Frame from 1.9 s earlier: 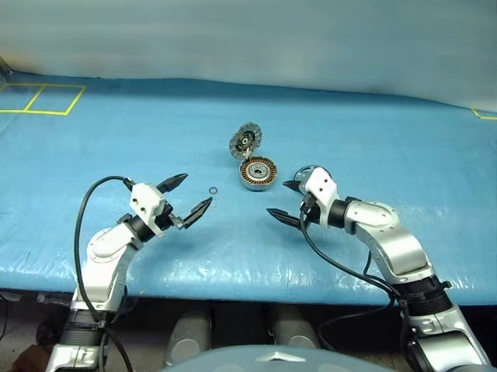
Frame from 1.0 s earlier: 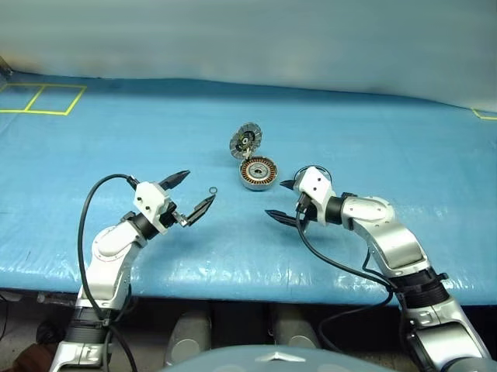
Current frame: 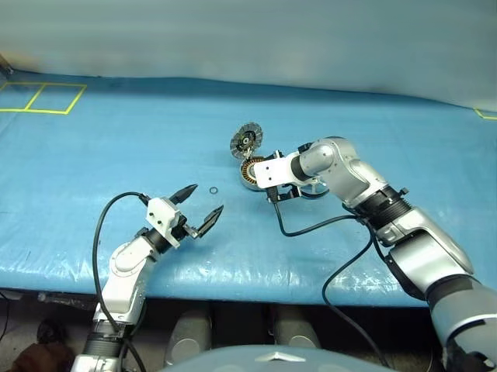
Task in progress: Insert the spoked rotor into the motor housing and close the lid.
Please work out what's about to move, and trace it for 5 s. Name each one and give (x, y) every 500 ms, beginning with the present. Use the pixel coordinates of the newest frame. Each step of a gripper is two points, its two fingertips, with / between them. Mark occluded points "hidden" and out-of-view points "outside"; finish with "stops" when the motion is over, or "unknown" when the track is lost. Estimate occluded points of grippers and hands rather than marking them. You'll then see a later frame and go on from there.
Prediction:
motor housing with copper coils: (258, 173) (256, 173) (252, 180) (251, 205) (253, 209) (243, 215) stops
round metal motor lid: (245, 141) (244, 141) (241, 147) (249, 169) (260, 174) (242, 177) stops
left gripper: (198, 184)/(224, 205) (194, 190)/(221, 209) (193, 192)/(220, 211) (194, 194)/(220, 213) (195, 196)/(221, 216) (193, 198)/(219, 217) (195, 189)/(218, 209) (196, 181)/(217, 202) (205, 179)/(225, 198) (212, 182)/(224, 195) (209, 190)/(215, 196)
right gripper: (269, 198)/(275, 158) (263, 197)/(269, 160) (257, 192)/(261, 177) (249, 220)/(256, 206) (240, 224)/(252, 210) (224, 239)/(247, 205) (241, 233)/(260, 204) (258, 228)/(273, 203) (256, 229)/(271, 204) (255, 227)/(271, 202) (254, 223)/(271, 199)

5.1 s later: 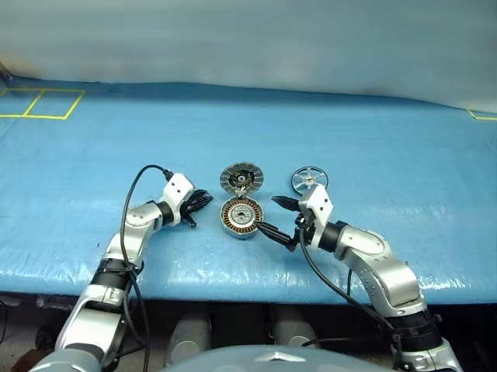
small dark ring washer: (207, 195) (199, 206) (228, 211) (241, 210) (246, 212) stops
left gripper: (207, 191)/(213, 198) (199, 202)/(203, 209) (228, 205)/(229, 216) (243, 205)/(244, 214) (247, 207)/(249, 215) (247, 206)/(250, 217) (247, 203)/(250, 216) (241, 202)/(244, 209) (249, 206)/(250, 211) (252, 209)/(253, 214) (250, 210)/(251, 214)
right gripper: (254, 222)/(271, 198) (256, 230)/(271, 204) (259, 248)/(273, 221) (260, 249)/(275, 222) (262, 249)/(276, 223) (262, 248)/(276, 222) (261, 248)/(276, 222) (260, 245)/(275, 219) stops

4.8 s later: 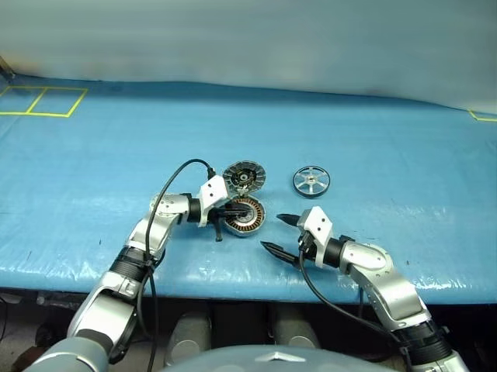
left gripper: (249, 208)/(250, 213) (251, 212)/(252, 216) (249, 212)/(249, 216) (242, 206)/(242, 209) (233, 210)/(233, 213) (233, 214)/(234, 217) (234, 219)/(234, 222) (233, 223)/(234, 226) stops
right gripper: (260, 242)/(276, 216) (260, 242)/(276, 216) (260, 242)/(276, 216) (271, 219)/(293, 200) (289, 194)/(314, 183) (296, 191)/(320, 182) (304, 189)/(325, 181) (302, 186)/(321, 180) (307, 184)/(318, 180) (310, 183)/(316, 180) (305, 184)/(312, 179)

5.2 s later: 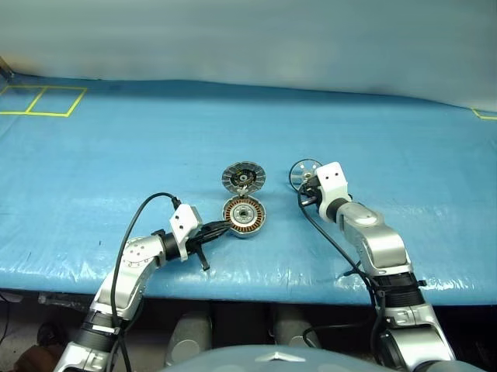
round metal motor lid: (244, 177) (244, 177) (244, 177) (244, 177) (242, 178) (242, 178) (242, 179) (241, 179) (241, 179) (241, 179) (227, 184)
right gripper: (304, 184)/(311, 180) (302, 184)/(311, 179) (302, 184)/(310, 179) (304, 184)/(309, 180) (305, 184)/(310, 181) (304, 180)/(309, 176) (304, 178)/(309, 175) (305, 177)/(310, 174) (305, 176)/(310, 173) (302, 175)/(307, 172) (301, 174)/(305, 171)

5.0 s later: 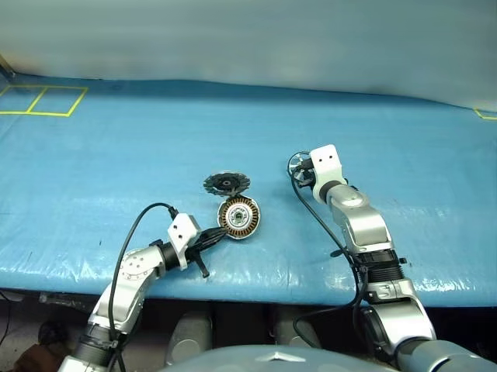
round metal motor lid: (227, 184) (225, 186) (238, 176) stops
spoked rotor: (304, 168) (304, 168) (304, 167) (304, 167) (295, 174) (265, 193) (248, 201) (247, 204) (242, 208) stops
left gripper: (228, 229)/(228, 232) (228, 229)/(229, 232) (232, 219)/(233, 222) (228, 214)/(228, 217) (222, 218)/(223, 221) (225, 221)/(226, 224) (224, 222)/(225, 225) stops
right gripper: (301, 174)/(305, 171) (301, 174)/(305, 171) (301, 174)/(305, 170) (304, 174)/(308, 171) (297, 184)/(301, 181) (272, 203)/(274, 199) (256, 208)/(258, 205) (255, 210)/(256, 206) (252, 215)/(253, 211) (252, 215)/(253, 211) (251, 219)/(255, 208)

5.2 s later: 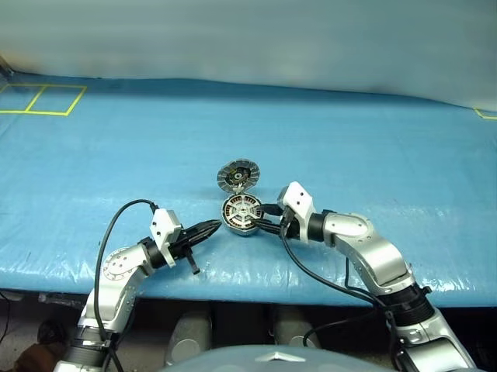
round metal motor lid: (238, 176) (237, 176) (236, 176) (236, 179) (239, 199) (240, 211) stops
left gripper: (221, 221)/(221, 224) (218, 218)/(219, 221) (215, 214)/(217, 217) (211, 214)/(212, 217) (207, 214)/(208, 217) (205, 211)/(207, 214) (207, 211)/(209, 214) (209, 213)/(210, 216) (210, 215)/(211, 218) stops
right gripper: (251, 221)/(256, 207) (254, 191)/(258, 180) (261, 156)/(263, 151) (241, 150)/(243, 147) (233, 185)/(234, 182) (233, 207)/(235, 204) (230, 212)/(238, 201) (226, 217)/(241, 195) (226, 220)/(242, 196) (231, 218)/(244, 196) (234, 219)/(245, 195)

